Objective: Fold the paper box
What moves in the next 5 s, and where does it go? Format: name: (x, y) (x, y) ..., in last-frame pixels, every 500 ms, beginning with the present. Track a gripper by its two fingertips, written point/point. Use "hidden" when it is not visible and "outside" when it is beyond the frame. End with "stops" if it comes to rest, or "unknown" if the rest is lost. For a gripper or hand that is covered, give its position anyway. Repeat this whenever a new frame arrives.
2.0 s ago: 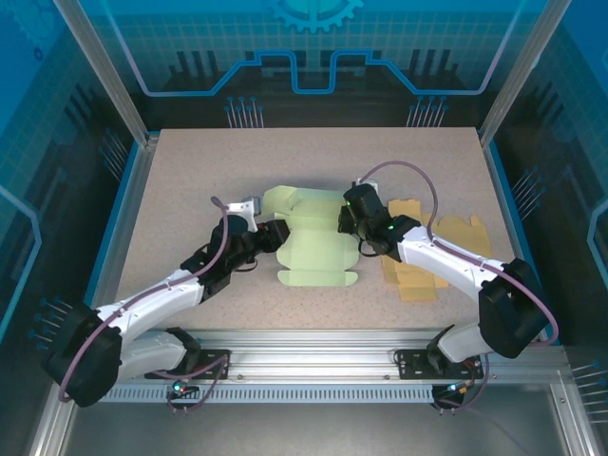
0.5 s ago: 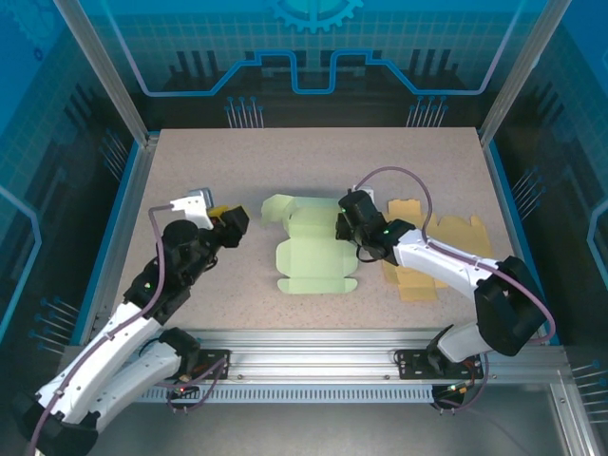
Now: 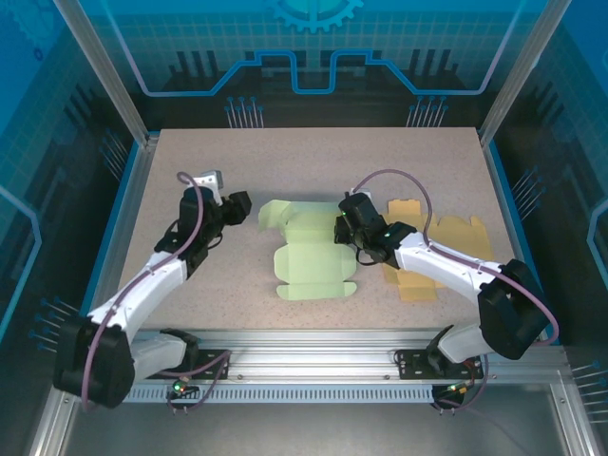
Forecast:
light green paper box: (311, 249) (316, 252) (319, 252) (317, 250) (314, 249) (308, 246) (299, 243) (291, 239) (289, 242) (291, 246) (300, 250)
robot's left gripper: (227, 198)/(244, 195) (266, 207)/(281, 209) (275, 228)/(288, 231) (278, 229)/(292, 234) (278, 220)/(294, 228) (281, 215)/(290, 220) (274, 207)/(277, 208) (266, 203)/(269, 203) (255, 197)/(267, 199) (260, 213)/(276, 218) (246, 217)/(275, 224)
robot's right gripper: (342, 223)/(345, 223) (342, 224)/(344, 224) (342, 221)/(344, 221) (341, 220)/(343, 220) (339, 221)/(341, 221) (337, 221)/(339, 221) (329, 224)/(332, 224) (322, 223)/(324, 223) (314, 221)/(316, 221) stops

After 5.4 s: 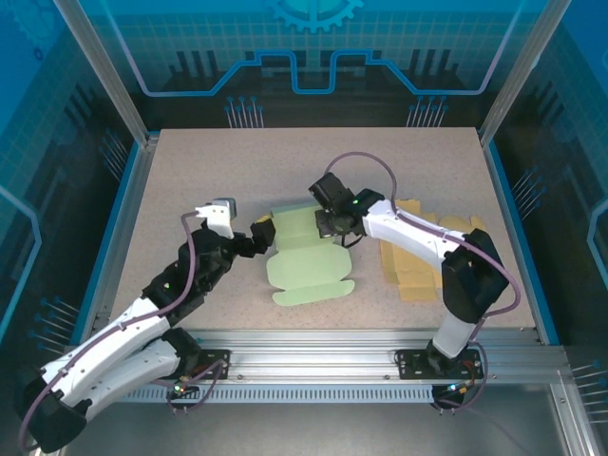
light green paper box: (307, 254) (313, 250) (320, 247) (323, 243) (311, 236) (309, 235) (309, 235) (310, 236) (315, 239) (322, 239) (327, 236)
robot's left gripper: (234, 214)/(268, 217) (231, 216)/(264, 215) (231, 220)/(263, 218) (231, 219)/(263, 218) (231, 219)/(263, 218) (234, 221)/(263, 219) (240, 206)/(269, 204) (242, 213)/(271, 214) (249, 236)/(278, 237) (279, 260)/(307, 261) (269, 231)/(296, 232)
robot's right gripper: (330, 224)/(332, 223) (333, 228)/(335, 227) (331, 224)/(333, 223) (333, 224)/(336, 221) (324, 229)/(337, 217) (315, 207)/(336, 193) (353, 207)/(394, 196) (369, 263)/(405, 267) (345, 250)/(373, 255) (340, 218)/(366, 223) (378, 215)/(404, 219)

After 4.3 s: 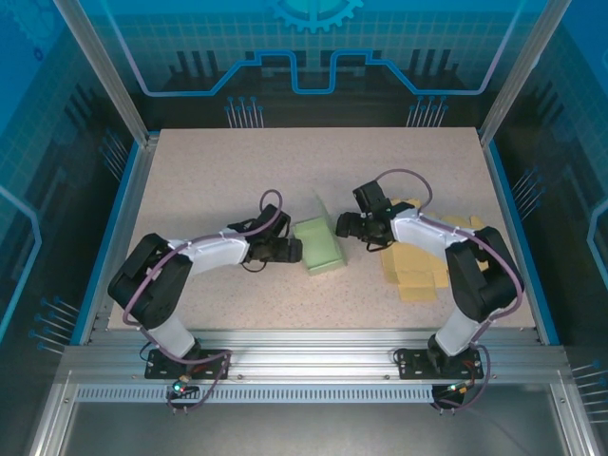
light green paper box: (319, 240) (325, 237) (327, 236) (327, 236) (327, 236) (332, 241) (349, 229) (353, 219) (353, 218) (352, 214) (346, 214)
robot's left gripper: (266, 251)/(295, 252) (279, 254)/(307, 254) (270, 198)/(293, 208) (303, 189)/(315, 210) (315, 188)/(322, 209) (319, 201)/(321, 210) (318, 209)/(319, 212) (317, 209)/(317, 209) stops
robot's right gripper: (343, 230)/(369, 235) (361, 211)/(387, 216) (386, 230)/(421, 237) (374, 252)/(408, 254) (370, 249)/(404, 252) (364, 252)/(397, 255) (361, 251)/(388, 251) (374, 229)/(398, 227) (380, 215)/(401, 212) (374, 196)/(386, 194) (377, 198)/(377, 197)

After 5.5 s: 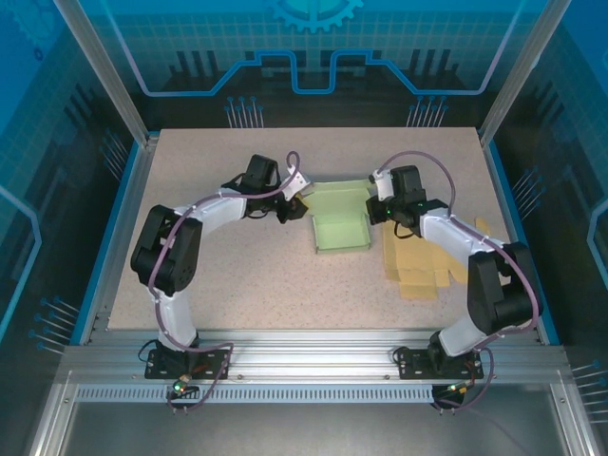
light green paper box: (340, 215) (327, 210) (318, 214) (321, 202) (318, 206) (317, 210) (311, 225) (310, 229) (310, 230) stops
robot's left gripper: (306, 206)/(308, 209) (300, 198)/(301, 199) (297, 203)/(299, 204) (294, 200)/(295, 201) (292, 205)/(293, 205) (293, 210)/(294, 211) (287, 227)/(293, 228) (268, 228)/(293, 232) (249, 223)/(280, 226) (287, 207)/(308, 211) (308, 214)/(322, 216)
robot's right gripper: (370, 204)/(370, 204) (359, 208)/(359, 208) (347, 211)/(348, 211) (341, 193)/(341, 192) (339, 199)/(340, 199) (340, 205)/(341, 205) (338, 228)/(339, 227) (338, 229)/(338, 229) (338, 229)/(338, 229) (337, 231)/(338, 231) (337, 235)/(341, 233)

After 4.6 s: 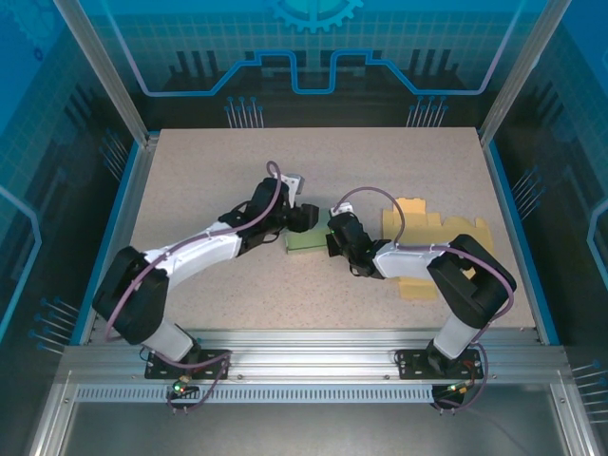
robot's left gripper: (296, 208)/(315, 212) (309, 215)/(323, 217) (309, 221)/(321, 222) (308, 225)/(320, 226) (305, 212)/(320, 214) (281, 230)/(298, 230) (280, 235)/(292, 233) (279, 233)/(285, 231) stops
robot's right gripper: (337, 231)/(338, 231) (337, 236)/(344, 234) (334, 242)/(353, 237) (352, 240)/(375, 236) (348, 227)/(376, 225) (330, 223)/(360, 222) (326, 226)/(352, 231) (322, 226)/(344, 235) (322, 224)/(341, 234) (316, 230)/(330, 238) (321, 232)/(328, 236)

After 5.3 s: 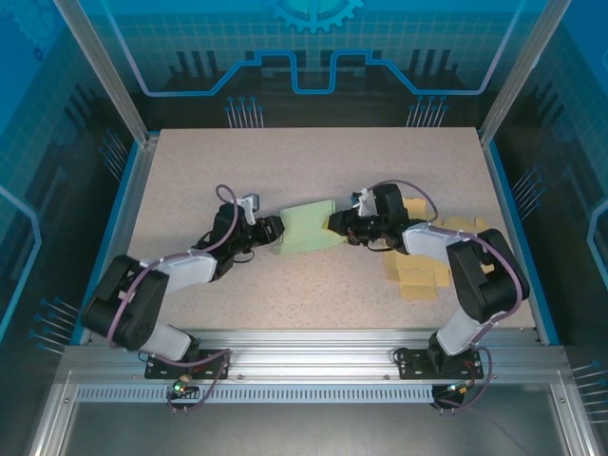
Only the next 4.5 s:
light green paper box: (310, 227) (319, 219) (323, 221) (326, 222) (328, 222) (328, 224) (321, 237) (315, 253) (317, 254) (318, 260)
robot's left gripper: (275, 225)/(283, 222) (295, 238)/(312, 264) (293, 225)/(310, 250) (305, 219)/(318, 243) (310, 217)/(318, 233) (315, 223)/(318, 231) (307, 237)/(310, 248) (302, 262)/(304, 273) (305, 255)/(306, 265) (309, 253)/(310, 268)
robot's right gripper: (324, 226)/(331, 232) (335, 218)/(341, 225) (340, 221)/(346, 228) (341, 224)/(346, 230) (342, 221)/(348, 227) (343, 221)/(350, 230) (356, 216)/(369, 231) (376, 225)/(404, 233) (395, 223)/(414, 236) (391, 225)/(411, 237)

